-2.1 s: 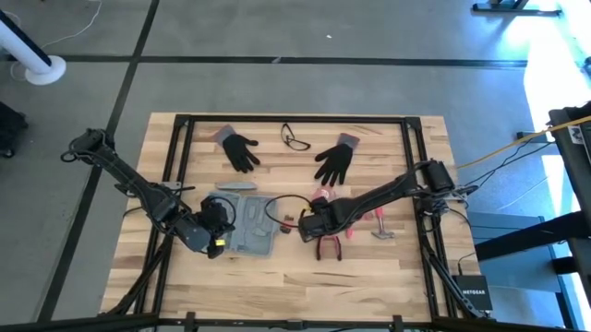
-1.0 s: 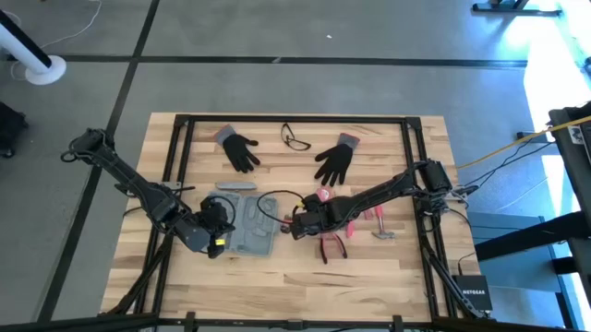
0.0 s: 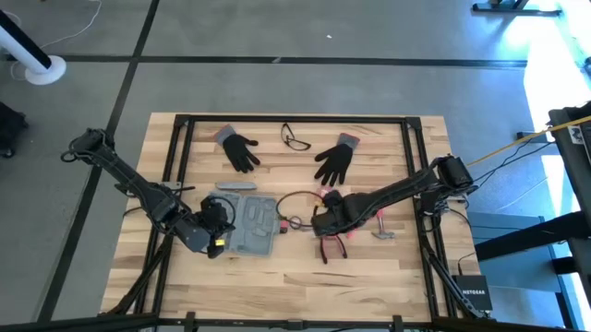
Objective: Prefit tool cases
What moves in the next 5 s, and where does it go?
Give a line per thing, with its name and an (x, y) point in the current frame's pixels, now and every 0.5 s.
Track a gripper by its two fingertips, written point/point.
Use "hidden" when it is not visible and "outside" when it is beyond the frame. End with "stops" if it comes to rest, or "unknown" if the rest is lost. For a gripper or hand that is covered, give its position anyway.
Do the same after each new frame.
pink and black pliers: (330, 239) (329, 238) (329, 238) (318, 235) (315, 234) stops
robot's left gripper: (235, 228)/(235, 228) (235, 228)/(235, 228) (236, 226)/(236, 226) (236, 226)/(236, 226) (236, 226)/(236, 226) (236, 225)/(236, 225) (236, 225)/(236, 225) (254, 232)/(254, 232) (288, 246)/(288, 246) (301, 243)/(301, 243) (307, 238)/(307, 238)
robot's right gripper: (336, 217)/(336, 217) (345, 242)/(345, 242) (352, 254)/(352, 254) (330, 238)/(330, 238) (327, 229)/(327, 229) (320, 215)/(320, 215) (326, 215)/(326, 215) (333, 232)/(333, 232) (331, 234)/(331, 234) (332, 232)/(332, 232) (323, 234)/(323, 234)

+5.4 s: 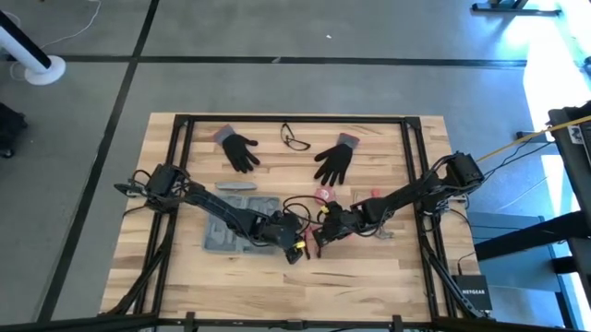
pink tape measure: (324, 196) (324, 196) (324, 196) (324, 196) (323, 197) (324, 209) (327, 222) stops
robot's left gripper: (302, 239)/(302, 239) (293, 238)/(293, 238) (263, 224)/(263, 224) (255, 233)/(255, 233) stops
robot's right gripper: (320, 235)/(320, 235) (323, 231)/(323, 231) (341, 201)/(341, 201) (328, 191)/(328, 191) (326, 193)/(326, 193) (325, 208)/(325, 208) (334, 224)/(334, 224) (334, 232)/(334, 232) (334, 222)/(334, 222) (334, 218)/(334, 218) (361, 201)/(361, 201)

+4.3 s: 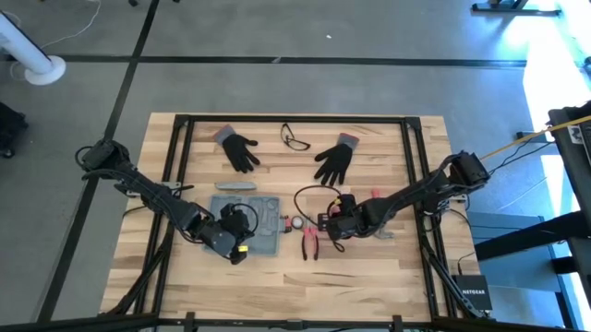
pink bit holder: (335, 213) hidden (335, 213) (336, 213) (337, 213) (337, 214) (338, 217) (339, 224) (339, 228) (340, 231) (341, 234)
robot's right gripper: (333, 222)/(333, 222) (351, 209)/(351, 209) (359, 199)/(359, 199) (337, 207)/(337, 207) (339, 208)/(339, 208) (338, 210)/(338, 210) (340, 213)/(340, 213) (343, 223)/(343, 223) (344, 226)/(344, 226) (347, 228)/(347, 228) (344, 231)/(344, 231)

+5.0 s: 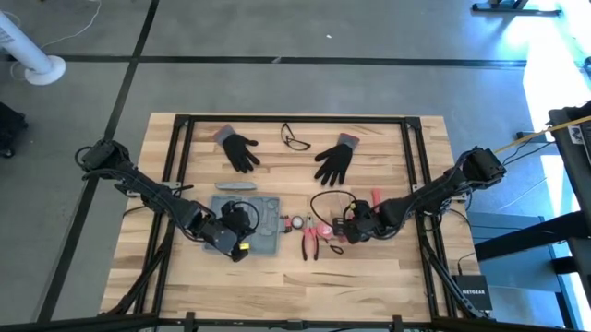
pink bit holder: (341, 234) (341, 234) (340, 235) (339, 235) (338, 235) hidden hidden hidden hidden (343, 222) (343, 222)
robot's right gripper: (344, 231)/(344, 231) (341, 228)/(341, 228) (342, 233)/(342, 233) (341, 237)/(341, 237) (339, 236)/(339, 236) (340, 228)/(340, 228) (340, 222)/(340, 222) (340, 224)/(340, 224) (341, 221)/(341, 221) (347, 217)/(347, 217) (345, 204)/(345, 204)

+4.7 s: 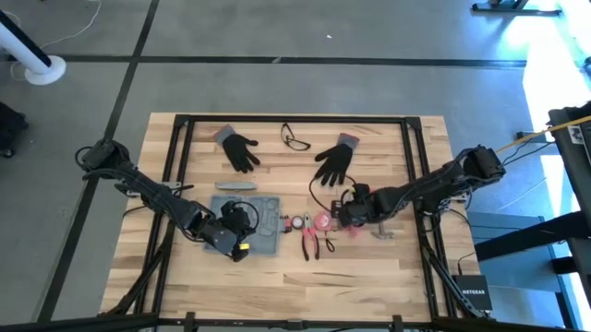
clear tester screwdriver: (340, 203) (340, 203) (340, 203) (340, 203) (340, 203) (340, 204) (342, 208) (345, 220) (347, 230) stops
robot's right gripper: (346, 210)/(346, 210) (345, 200)/(345, 200) (339, 185)/(339, 185) (335, 187)/(335, 187) (336, 187)/(336, 187) (336, 190)/(336, 190) (338, 194)/(338, 194) (341, 206)/(341, 206) (340, 209)/(340, 209) (350, 187)/(350, 187) (350, 188)/(350, 188)

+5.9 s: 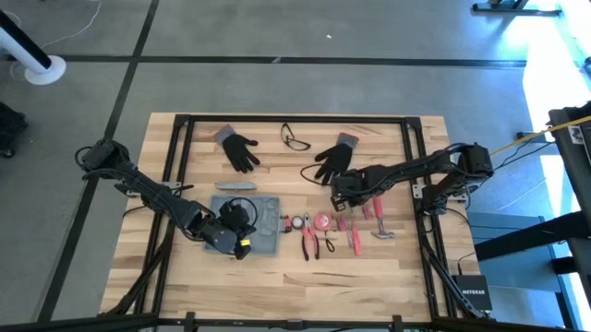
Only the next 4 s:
pink-handled hammer: (380, 215) (380, 215) (380, 215) (380, 215) (380, 215) (380, 217) (381, 224) (381, 230) (381, 230)
robot's left gripper: (256, 229)/(256, 229) (256, 230)/(256, 230) (256, 229)/(256, 229) (256, 228)/(256, 228) (256, 228)/(256, 228) (256, 228)/(256, 228) (256, 228)/(256, 228) (254, 234)/(254, 234) (256, 212)/(256, 212)
robot's right gripper: (352, 201)/(352, 201) (363, 197)/(363, 197) (366, 205)/(366, 205) (362, 212)/(362, 212) (370, 180)/(370, 180) (375, 189)/(375, 189) (376, 197)/(376, 197) (377, 200)/(377, 200) (363, 167)/(363, 167)

